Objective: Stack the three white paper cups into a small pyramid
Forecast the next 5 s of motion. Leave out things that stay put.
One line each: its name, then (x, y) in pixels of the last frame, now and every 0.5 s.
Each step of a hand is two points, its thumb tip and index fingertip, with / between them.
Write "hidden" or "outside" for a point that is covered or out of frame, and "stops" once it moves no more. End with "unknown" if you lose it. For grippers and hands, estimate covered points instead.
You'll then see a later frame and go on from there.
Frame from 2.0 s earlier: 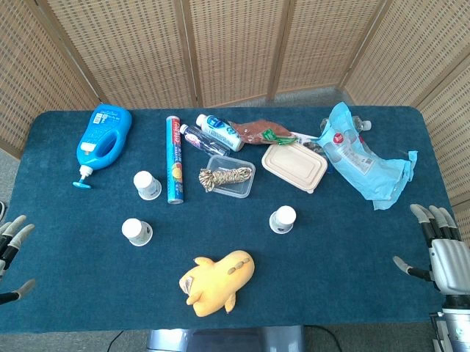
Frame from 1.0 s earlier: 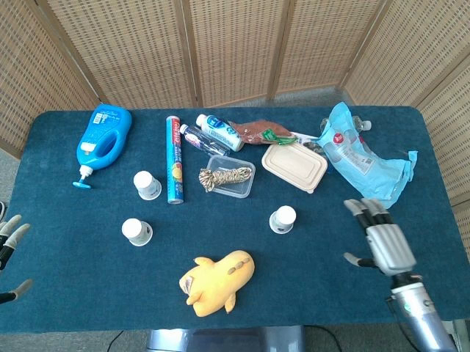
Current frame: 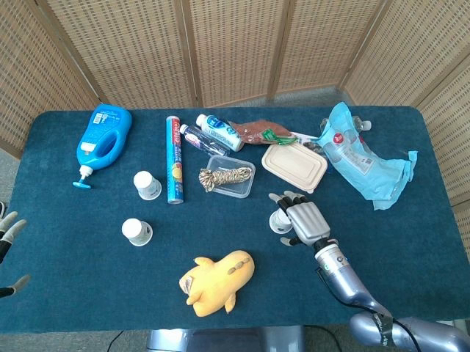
white paper cup: (283, 219) (283, 218) (270, 222) (245, 225) (233, 224) (230, 222) stops
left hand: (29, 276)/(26, 221) (34, 275)/(32, 221) (35, 276)/(34, 221) (35, 276)/(34, 221) (36, 276)/(35, 221) (37, 276)/(37, 221) (35, 276)/(34, 221) (35, 276)/(34, 221) (37, 277)/(35, 222) (36, 273)/(33, 217) (42, 268)/(43, 213)
right hand: (281, 240)/(269, 195) (284, 227)/(277, 200) (273, 230)/(264, 205) (248, 233)/(238, 209) (237, 232)/(224, 209) (233, 231)/(218, 206) (233, 230)/(213, 197) (236, 235)/(214, 196) (263, 222)/(250, 177) (318, 218)/(317, 170) (366, 224)/(374, 176)

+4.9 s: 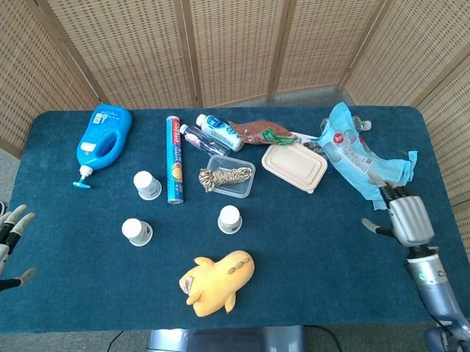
white paper cup: (137, 232) (137, 232) (137, 232) (137, 232) (137, 232) (139, 231) (150, 228) (179, 224) (192, 220) (199, 218) (200, 218)
left hand: (34, 270)/(34, 214) (72, 261)/(82, 208) (108, 257)/(121, 207) (121, 247)/(135, 201) (129, 247)/(143, 208) (133, 241)/(144, 210) (144, 238)/(152, 209) (171, 235)/(180, 207) (185, 231)/(193, 203) (194, 230)/(202, 201) (195, 230)/(207, 190)
right hand: (363, 221)/(369, 173) (379, 238)/(394, 189) (384, 242)/(401, 192) (383, 243)/(400, 192) (382, 242)/(399, 192) (381, 242)/(398, 193) (380, 242)/(398, 193) (381, 242)/(398, 193) (386, 240)/(403, 192) stops

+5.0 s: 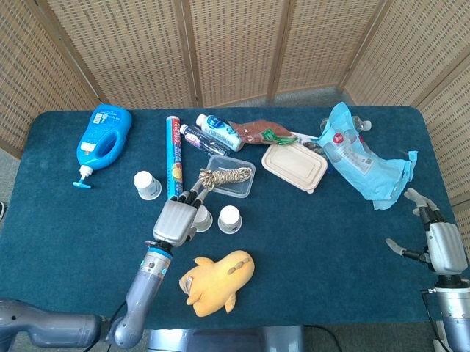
white paper cup: (148, 186) (148, 186) (148, 186) (148, 186) (148, 186) (148, 186) (149, 186) (152, 186) (167, 188) (195, 196) (213, 204)
left hand: (195, 230)/(207, 190) (152, 213)/(160, 169) (137, 206)/(143, 164) (138, 203)/(144, 162) (141, 199)/(146, 162) (140, 196)/(146, 162) (143, 195)/(151, 165) (146, 197)/(151, 166) (159, 197)/(162, 166) (185, 206)/(190, 175) (203, 214)/(209, 183)

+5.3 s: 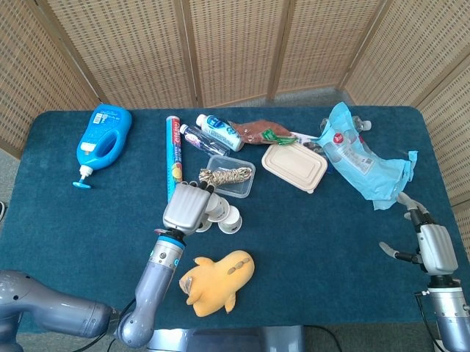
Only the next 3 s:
left hand: (206, 217)/(213, 186) (208, 219)/(217, 188) (208, 220)/(218, 187) (207, 220)/(220, 180) (191, 211)/(204, 165) (125, 212)/(139, 164) (59, 247)/(65, 200)

